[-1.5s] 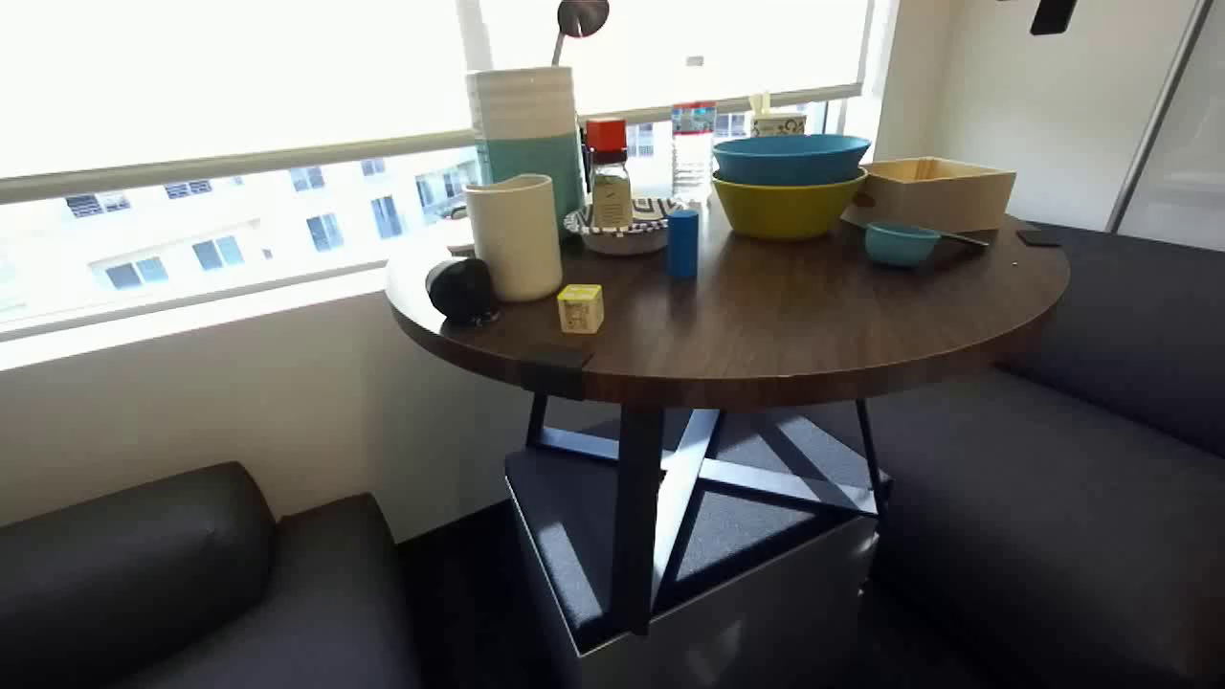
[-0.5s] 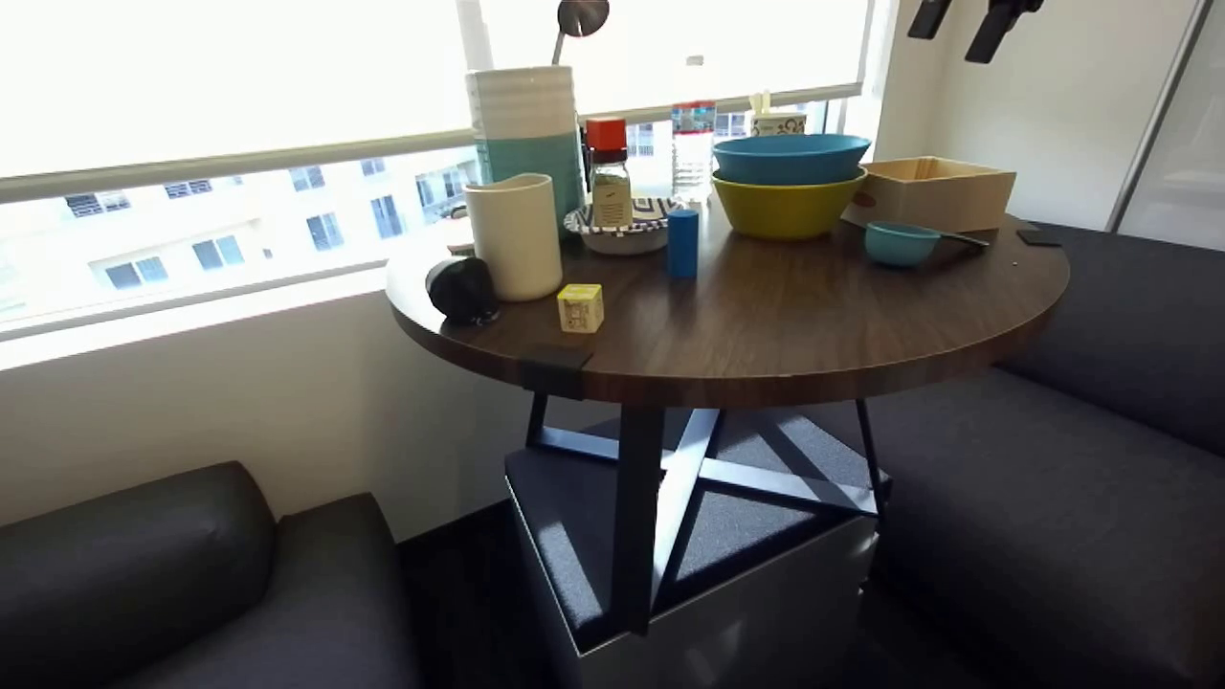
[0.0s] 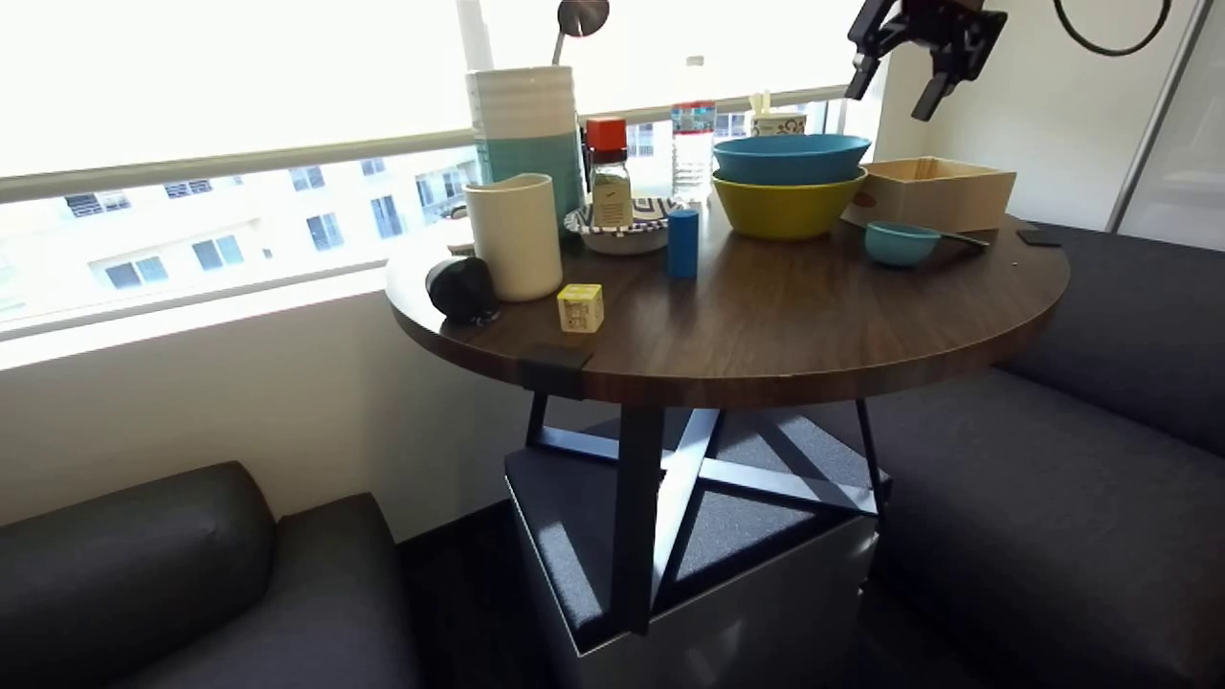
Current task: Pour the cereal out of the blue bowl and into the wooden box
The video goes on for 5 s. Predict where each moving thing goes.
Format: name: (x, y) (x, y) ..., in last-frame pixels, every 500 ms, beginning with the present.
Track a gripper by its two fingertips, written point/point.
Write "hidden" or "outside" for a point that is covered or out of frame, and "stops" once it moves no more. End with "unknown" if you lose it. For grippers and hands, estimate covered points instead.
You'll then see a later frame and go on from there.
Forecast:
large blue bowl: (790, 163) (790, 163) (790, 163) (780, 164) (777, 160) (789, 133) (821, 84) (879, 83) (923, 97) (930, 107) (933, 107)
gripper: (917, 119)/(856, 102) (877, 151)/(827, 136) (856, 156)/(839, 151) (842, 156)/(839, 155) (836, 155)/(833, 153) (842, 129)/(839, 127) (884, 72)/(881, 70) (950, 59)/(946, 58) (999, 59)/(994, 59) (1000, 68)/(996, 68) (999, 71)/(995, 71)

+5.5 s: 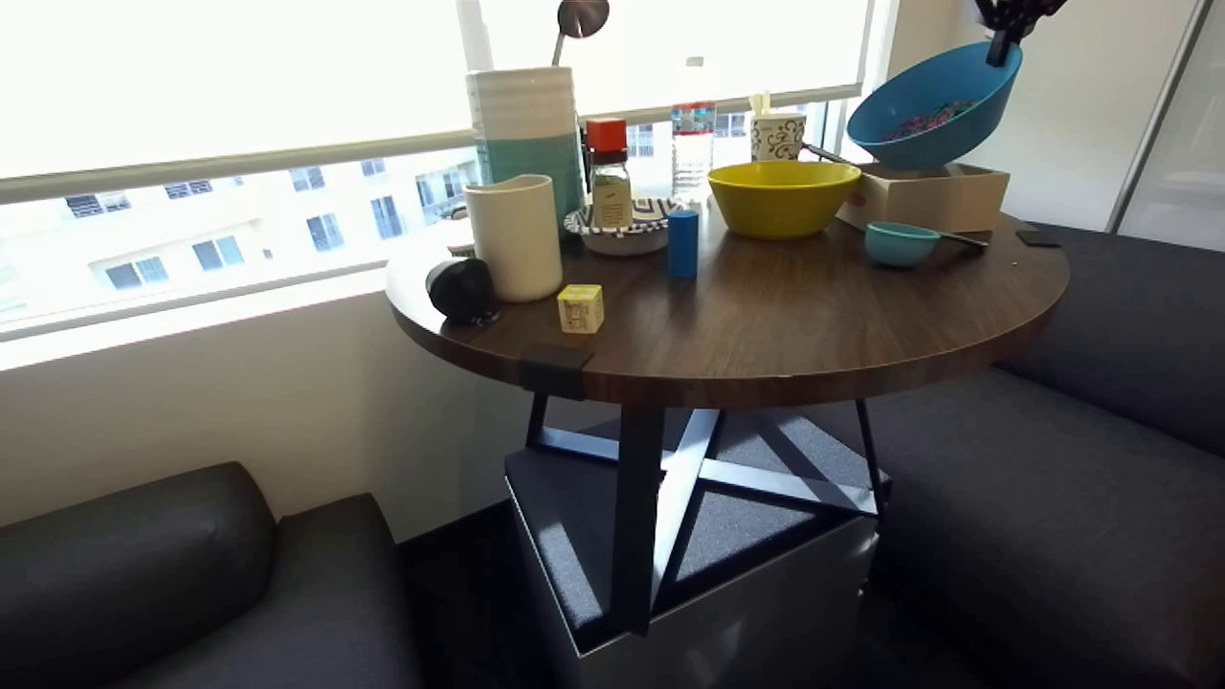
large blue bowl: (936, 107) (941, 98) (946, 88) (945, 82) (944, 84) (943, 87) (942, 90) (945, 86) (949, 82) (955, 77) (959, 78)
gripper: (1001, 61)/(996, 62) (1007, 51)/(1002, 53) (1009, 35)/(1005, 37) (1006, 23)/(1002, 26) (999, 23)/(995, 25) (992, 25)/(987, 28) (991, 22)/(987, 25) (989, 11)/(985, 15) (991, 9)/(986, 12) (1005, 4)/(1001, 7) (1011, 9)/(1006, 12)

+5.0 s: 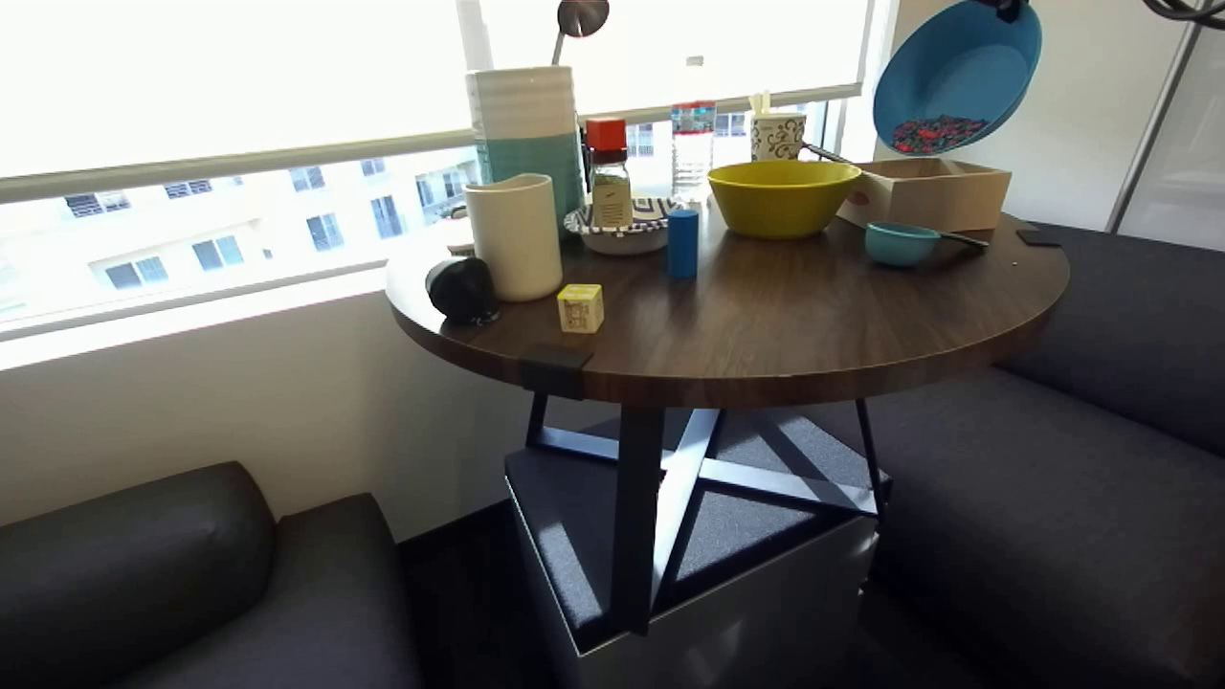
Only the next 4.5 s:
large blue bowl: (959, 78) (942, 79) (926, 74) (884, 78) (836, 102) (789, 127) (777, 148) (779, 157) stops
colorful cereal: (938, 134) (906, 137) (888, 128) hidden hidden hidden hidden hidden hidden hidden
gripper: (1011, 9)/(1006, 12) (1002, 22)/(997, 24) (994, 25)/(990, 26) (952, 34)/(948, 34) (890, 66)/(886, 65) (851, 107)/(848, 106) (841, 135)/(837, 134) (847, 140)/(828, 134) (874, 106)/(822, 86) (900, 84)/(838, 58)

